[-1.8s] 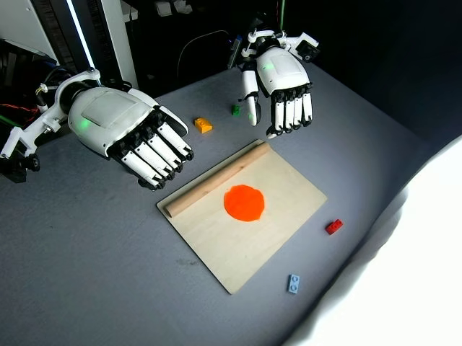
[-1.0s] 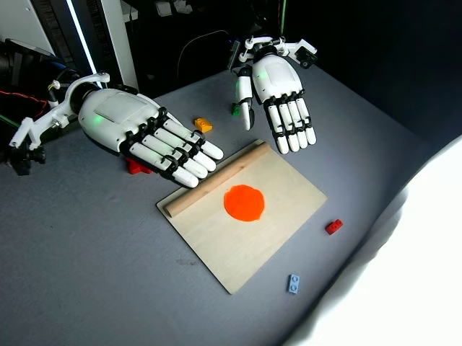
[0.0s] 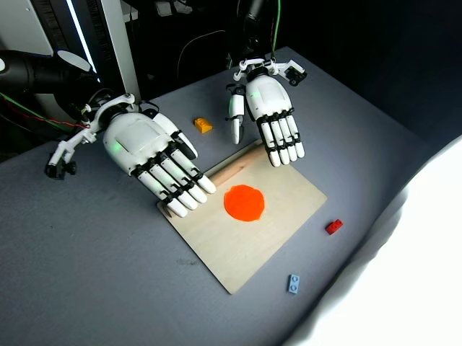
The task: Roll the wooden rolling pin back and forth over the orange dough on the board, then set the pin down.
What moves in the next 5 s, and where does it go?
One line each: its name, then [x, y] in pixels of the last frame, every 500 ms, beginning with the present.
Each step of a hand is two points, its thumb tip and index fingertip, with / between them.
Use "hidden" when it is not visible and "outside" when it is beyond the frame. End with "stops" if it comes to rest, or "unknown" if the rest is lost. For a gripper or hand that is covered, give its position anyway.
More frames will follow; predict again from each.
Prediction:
left robot hand: [196, 158]/[214, 191] [201, 154]/[224, 185] [207, 152]/[233, 181] [213, 156]/[239, 184] [211, 162]/[237, 190] [211, 166]/[236, 195] [214, 169]/[238, 199] [215, 171]/[239, 202] [215, 173]/[239, 203] [217, 178]/[241, 208] [217, 178]/[241, 208]
right robot hand: [237, 143]/[276, 166] [239, 145]/[275, 167] [241, 145]/[275, 166] [237, 145]/[272, 165] [234, 146]/[268, 167] [232, 149]/[265, 170] [232, 152]/[265, 174] [234, 154]/[266, 175] [237, 157]/[271, 178] [235, 158]/[269, 179] [240, 164]/[275, 185]

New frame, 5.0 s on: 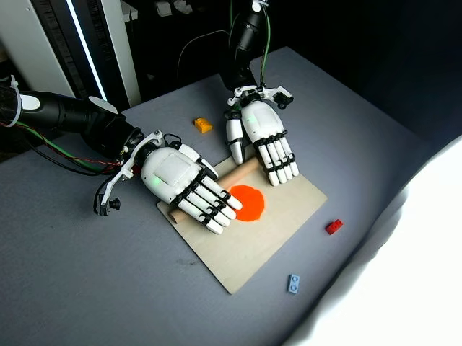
wooden rolling pin: [223, 185] [225, 187] [228, 190] [230, 193] [233, 197] [237, 200] [239, 201] [241, 204] [244, 207] [248, 212] [252, 215]
left robot hand: [217, 178]/[241, 208] [219, 180]/[245, 208] [223, 183]/[249, 214] [227, 187]/[253, 219] [230, 191]/[256, 224] [234, 194]/[260, 228] [236, 195]/[262, 230] [239, 198]/[265, 233] [241, 202]/[267, 238] [243, 208]/[269, 246] [244, 213]/[269, 251]
right robot hand: [240, 164]/[275, 185] [244, 166]/[282, 186] [245, 169]/[283, 190] [247, 173]/[285, 193] [248, 176]/[287, 197] [248, 180]/[287, 200] [249, 183]/[289, 205] [251, 186]/[291, 208] [254, 189]/[294, 211] [257, 192]/[298, 215] [261, 196]/[302, 218]

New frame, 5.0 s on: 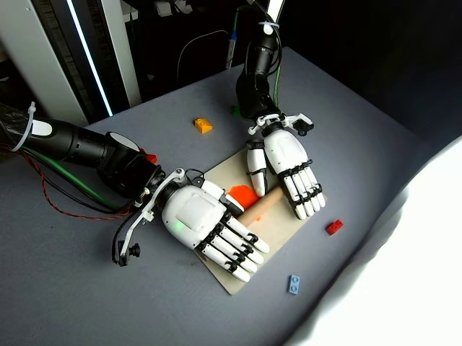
wooden rolling pin: [252, 215] [256, 218] [259, 221] [261, 225] [263, 227] [264, 228] [264, 227] [263, 227] [260, 225] [259, 224] [257, 222]
left robot hand: [244, 213]/[269, 251] [245, 217]/[269, 258] [245, 222]/[269, 264] [245, 226]/[269, 269] [246, 229]/[271, 273] [245, 230]/[270, 273] [245, 227]/[268, 272] [245, 224]/[268, 271] [244, 216]/[267, 259] [243, 213]/[267, 255] [242, 209]/[265, 251]
right robot hand: [261, 196]/[302, 218] [264, 201]/[306, 223] [267, 205]/[309, 228] [269, 208]/[312, 231] [270, 211]/[313, 234] [271, 212]/[314, 236] [271, 212]/[313, 236] [270, 209]/[311, 234] [269, 205]/[308, 231] [267, 201]/[306, 227] [264, 197]/[302, 223]

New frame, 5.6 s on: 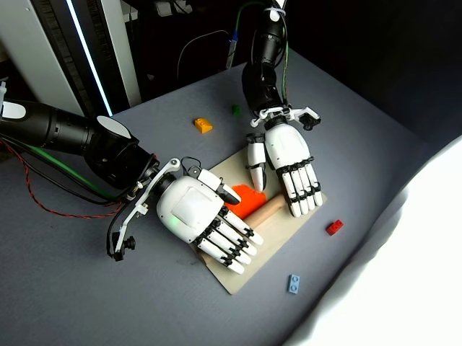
wooden rolling pin: [253, 221] [251, 218] [247, 214] [243, 211] [238, 205] [234, 200] [231, 196] [227, 193] [224, 189] [221, 186] [214, 181]
left robot hand: [240, 202]/[262, 243] [240, 199]/[260, 240] [237, 193]/[257, 233] [234, 189]/[254, 228] [232, 183]/[253, 221] [228, 178]/[249, 215] [224, 177]/[246, 213] [219, 177]/[242, 211] [215, 173]/[237, 208] [212, 172]/[235, 206] [210, 172]/[232, 206]
right robot hand: [260, 192]/[297, 216] [258, 187]/[294, 213] [255, 182]/[290, 208] [252, 179]/[286, 206] [247, 173]/[281, 199] [243, 169]/[277, 195] [237, 166]/[271, 192] [234, 163]/[265, 190] [231, 160]/[262, 188] [228, 158]/[258, 185] [226, 158]/[257, 185]

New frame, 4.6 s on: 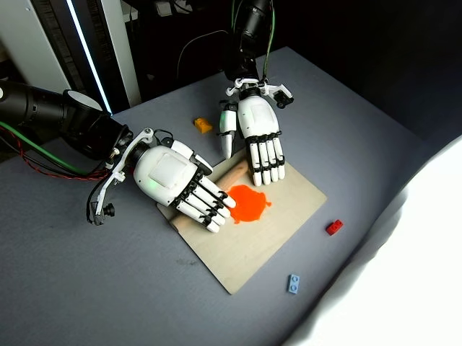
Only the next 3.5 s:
left robot hand: [212, 172]/[235, 206] [210, 172]/[232, 206] [209, 172]/[232, 206] [210, 173]/[233, 208] [215, 178]/[239, 215] [218, 176]/[243, 215] [212, 147]/[243, 188] [206, 130]/[238, 172]
right robot hand: [228, 158]/[258, 185] [226, 159]/[257, 186] [227, 164]/[259, 190] [228, 165]/[260, 190] [233, 162]/[266, 191] [239, 156]/[273, 187] [244, 138]/[283, 172] [236, 130]/[279, 169]

